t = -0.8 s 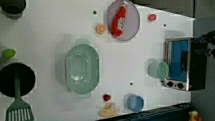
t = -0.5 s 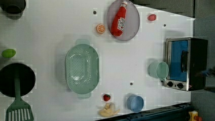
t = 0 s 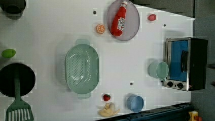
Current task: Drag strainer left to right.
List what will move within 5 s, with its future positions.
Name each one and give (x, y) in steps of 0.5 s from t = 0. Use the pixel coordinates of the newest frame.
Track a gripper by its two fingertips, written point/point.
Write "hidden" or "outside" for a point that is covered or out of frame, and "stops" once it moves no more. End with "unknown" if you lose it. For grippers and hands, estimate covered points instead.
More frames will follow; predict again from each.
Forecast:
green oval strainer: (83, 69) (83, 69) (83, 69) (83, 69) (86, 68) (89, 67) (93, 67) (103, 67) (115, 65) (126, 63) (134, 64)
black two-finger robot gripper: (206, 67)/(207, 76) (143, 71)/(148, 86) (94, 72)/(100, 91) (90, 64)/(94, 81) (92, 62)/(95, 78) (95, 59)/(97, 75) (98, 58)/(100, 74) (107, 60)/(108, 75) (118, 57)/(120, 72) (129, 55)/(130, 69) (135, 57)/(137, 71)

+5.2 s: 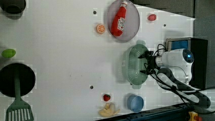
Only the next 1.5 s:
green oval strainer: (137, 65) (141, 65) (144, 65) (146, 65)
black two-finger robot gripper: (138, 57)/(140, 71) (143, 58)/(146, 71) (147, 58)/(151, 71) (150, 58)/(155, 71)

